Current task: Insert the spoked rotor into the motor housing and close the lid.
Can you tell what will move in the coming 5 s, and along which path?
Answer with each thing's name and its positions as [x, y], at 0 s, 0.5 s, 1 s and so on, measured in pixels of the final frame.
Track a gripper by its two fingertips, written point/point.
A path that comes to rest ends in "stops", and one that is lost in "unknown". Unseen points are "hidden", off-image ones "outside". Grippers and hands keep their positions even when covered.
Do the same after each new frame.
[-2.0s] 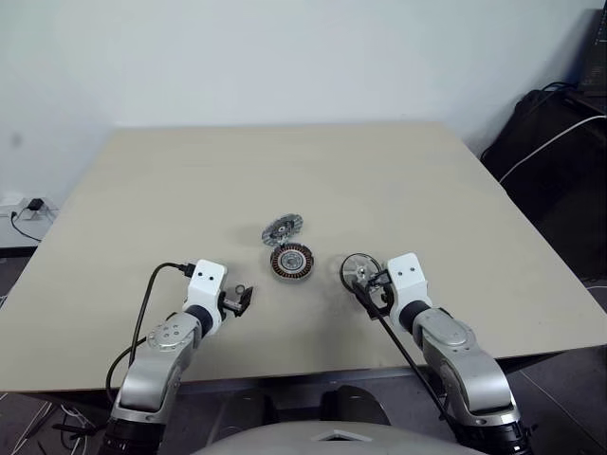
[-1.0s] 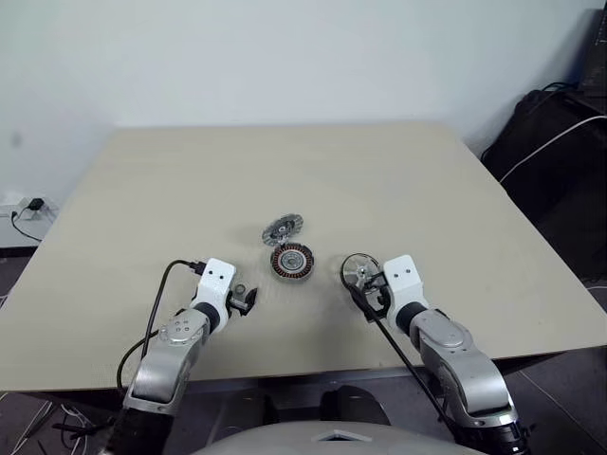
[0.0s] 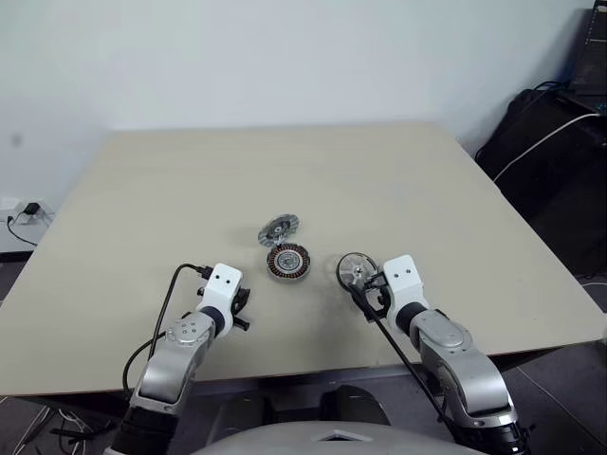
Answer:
left gripper: [249, 289]/[232, 286] [271, 271]/[260, 267] [308, 265]/[296, 259] [304, 259]/[293, 254] [303, 260]/[291, 256] [302, 247]/[292, 244] [268, 264]/[261, 263] [263, 269]/[255, 268] [263, 279]/[255, 278] stops
right gripper: [377, 298]/[392, 288] [376, 296]/[389, 288] [376, 296]/[388, 288] [376, 296]/[387, 288] [376, 295]/[385, 289] [373, 289]/[380, 284] [324, 263]/[331, 258] [298, 256]/[304, 251] [290, 258]/[297, 253] stops

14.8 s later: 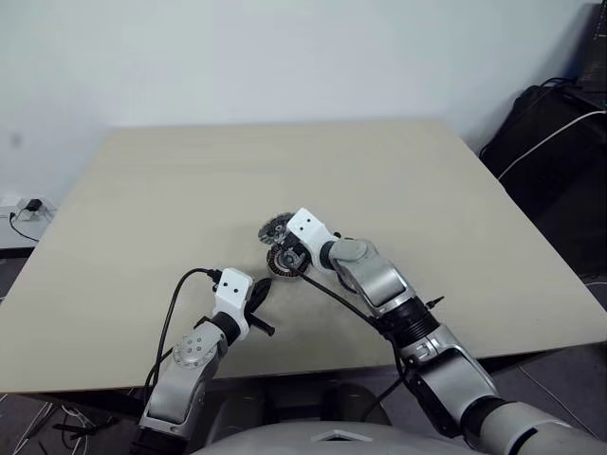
spoked rotor: [359, 272] hidden hidden hidden [359, 272] [358, 269] [355, 269] [350, 260] [325, 251] [297, 244] [291, 248]
right gripper: [288, 255]/[295, 250] [287, 258]/[294, 254] [308, 262]/[314, 260] [345, 266]/[349, 267] [381, 269]/[384, 275] [364, 271]/[369, 282] [360, 276]/[365, 285] [357, 271]/[361, 278] [333, 261]/[337, 267] [303, 251]/[307, 259] [299, 255]/[303, 262]

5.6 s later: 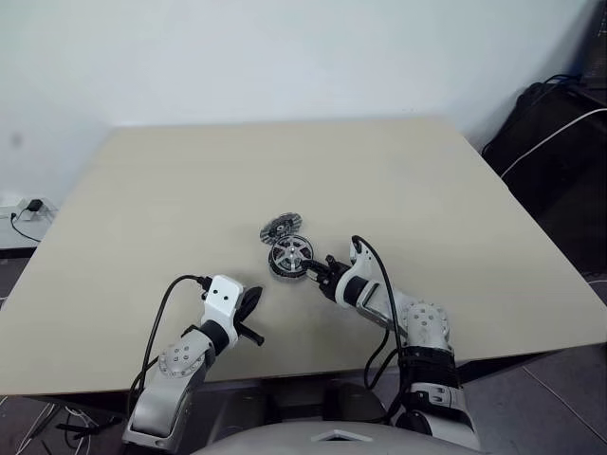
spoked rotor: [291, 255] [290, 257] [289, 259] [289, 260] [289, 260] [289, 260] [291, 260] [291, 260] [292, 259] [303, 261] [320, 280]
motor housing with copper coils: [290, 262] [290, 262] [290, 262] [290, 262] [290, 262] [290, 262] [291, 262] [291, 262] [292, 261] [303, 264] [320, 282]
round metal lid: [281, 228] [281, 228] [281, 228] [281, 228] [281, 228] [281, 228] [282, 228] [282, 228] [286, 228] [310, 232] [333, 246]
right gripper: [302, 263]/[305, 270] [300, 258]/[303, 269] [307, 252]/[311, 259] [305, 252]/[311, 248] [294, 254]/[301, 246] [293, 251]/[300, 243] [297, 271]/[301, 252] [294, 275]/[298, 252] [291, 275]/[296, 246] [299, 282]/[308, 247] [309, 298]/[328, 265]

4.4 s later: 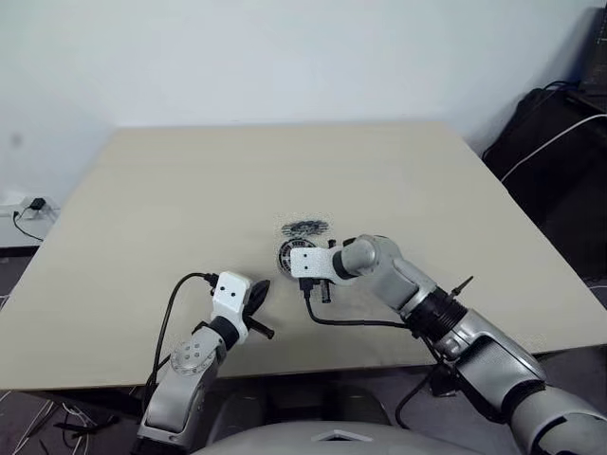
spoked rotor: [299, 257] [321, 280] [316, 282] [314, 283] [315, 283] [316, 283] [319, 281] [316, 284] [314, 288] stops
motor housing with copper coils: [299, 260] [321, 282] [316, 284] [314, 285] [315, 285] [316, 285] [319, 283] [316, 286] [314, 290] stops
round metal lid: [304, 228] [333, 246] hidden [332, 259] [333, 259] [339, 258] [348, 260] [351, 266] [345, 271] [343, 274] [341, 275]
right gripper: [296, 278]/[303, 243] [311, 299]/[328, 264] [300, 295]/[326, 267] [303, 299]/[321, 267] [311, 304]/[319, 267] [314, 304]/[321, 267] [316, 303]/[324, 265] [310, 305]/[322, 268] [296, 307]/[315, 273] [264, 232]/[283, 207] [359, 203]/[385, 189]

